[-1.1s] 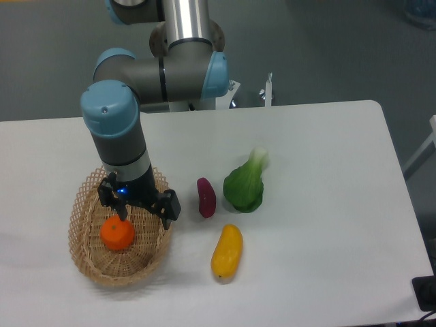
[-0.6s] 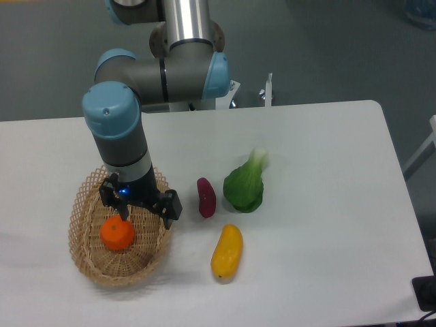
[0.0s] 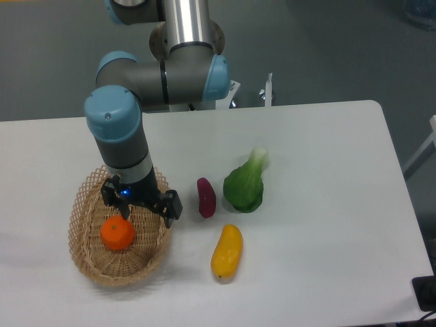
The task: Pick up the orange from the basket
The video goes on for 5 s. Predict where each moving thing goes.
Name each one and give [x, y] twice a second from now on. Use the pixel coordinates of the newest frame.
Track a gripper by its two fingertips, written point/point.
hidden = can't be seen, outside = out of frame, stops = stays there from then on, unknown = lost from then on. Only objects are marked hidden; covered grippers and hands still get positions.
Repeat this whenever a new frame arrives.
orange: [117, 233] [117, 233] [117, 233] [117, 233] [116, 233] [115, 234] [116, 234] [164, 222] [251, 202] [294, 187] [294, 187]
gripper: [169, 224]/[129, 216] [167, 229]/[129, 221] [145, 226]/[109, 217] [126, 237]/[95, 221] [129, 237]/[99, 221] [128, 238]/[103, 225] [124, 237]/[105, 227] [149, 232]/[128, 222] [257, 208]/[233, 200] [309, 189]/[285, 180] [307, 191]/[283, 181]

